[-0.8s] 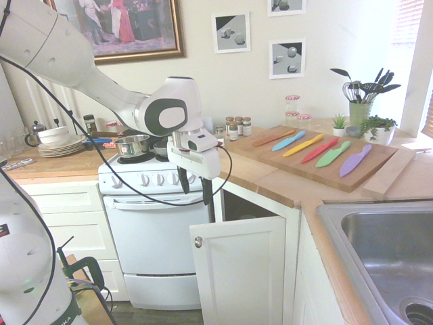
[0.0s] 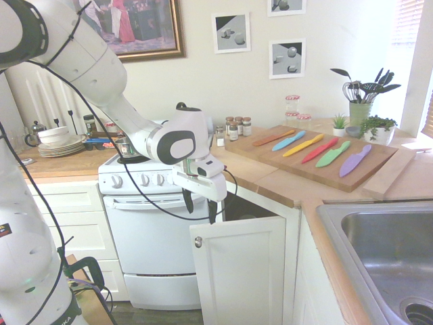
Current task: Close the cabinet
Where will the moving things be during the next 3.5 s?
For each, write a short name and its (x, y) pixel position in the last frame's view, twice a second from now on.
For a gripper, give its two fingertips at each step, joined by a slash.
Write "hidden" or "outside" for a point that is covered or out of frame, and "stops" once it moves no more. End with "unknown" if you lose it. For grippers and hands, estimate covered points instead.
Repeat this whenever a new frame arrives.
robot gripper: (191, 213)/(212, 224) (202, 230)/(226, 238) (210, 241)/(237, 246) (216, 243)/(238, 246) (220, 243)/(232, 245) (224, 242)/(227, 243) (223, 230)/(227, 231) (223, 219)/(226, 219)

